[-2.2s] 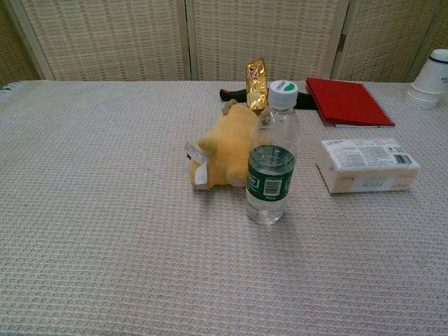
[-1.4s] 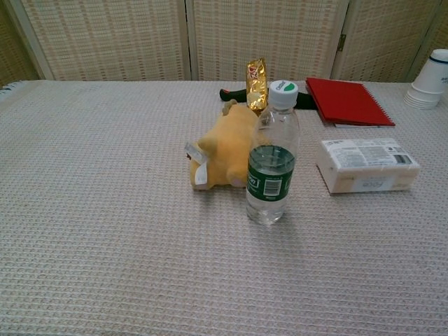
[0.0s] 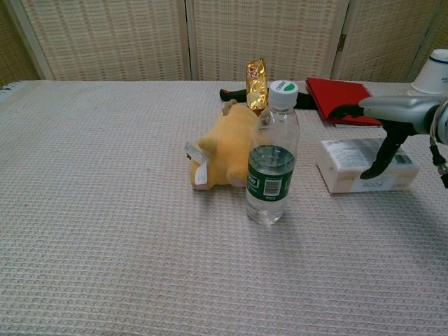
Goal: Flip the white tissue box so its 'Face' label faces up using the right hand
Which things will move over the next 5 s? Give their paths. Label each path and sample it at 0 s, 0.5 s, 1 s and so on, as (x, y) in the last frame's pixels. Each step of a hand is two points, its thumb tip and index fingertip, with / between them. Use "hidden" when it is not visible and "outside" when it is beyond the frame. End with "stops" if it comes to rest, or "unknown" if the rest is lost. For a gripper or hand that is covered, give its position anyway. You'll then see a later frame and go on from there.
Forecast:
white and peach tissue pack: (367, 165) (367, 165) (368, 164) (363, 151) (365, 130) (383, 138) (379, 155) (386, 161) stops
right robot hand: (361, 177)/(328, 117) (353, 185)/(324, 136) (347, 187)/(324, 145) (341, 164)/(330, 123) (354, 125)/(356, 89) (385, 126)/(381, 93) (385, 146)/(380, 110) (395, 154)/(389, 115) (393, 162)/(392, 116) (401, 150)/(397, 93) (408, 122)/(393, 47)

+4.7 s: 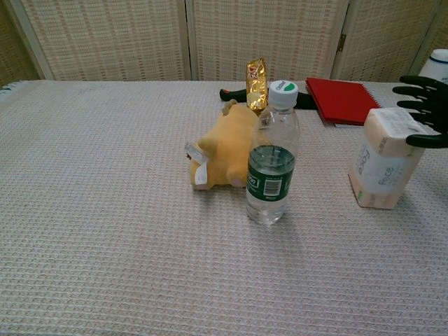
white and peach tissue pack: (389, 159) (388, 160) (388, 160) (388, 160) (388, 160) (389, 161) (388, 159) (373, 124) (385, 89) (362, 117) (354, 144)
right robot hand: (406, 140)/(400, 79) (410, 107)/(386, 19) (442, 127)/(389, 59) (421, 147)/(370, 87) (411, 158)/(363, 101) (409, 160)/(366, 111) (405, 155)/(372, 118) (392, 124)/(371, 83) (416, 91)/(405, 55) (393, 118)/(382, 86) (382, 146)/(367, 112)

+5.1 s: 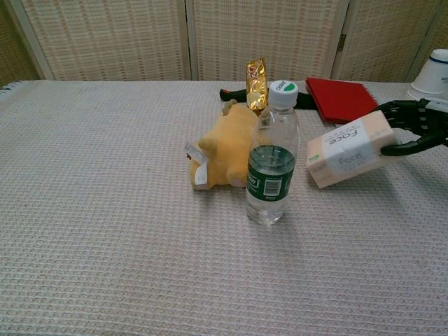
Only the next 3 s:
white and peach tissue pack: (354, 149) (363, 165) (366, 170) stops
right robot hand: (382, 150)/(365, 116) (391, 178)/(372, 140) (394, 187)/(375, 148) (395, 188)/(374, 146) (398, 187)/(374, 136) (419, 166)/(397, 103) (447, 136)/(429, 70)

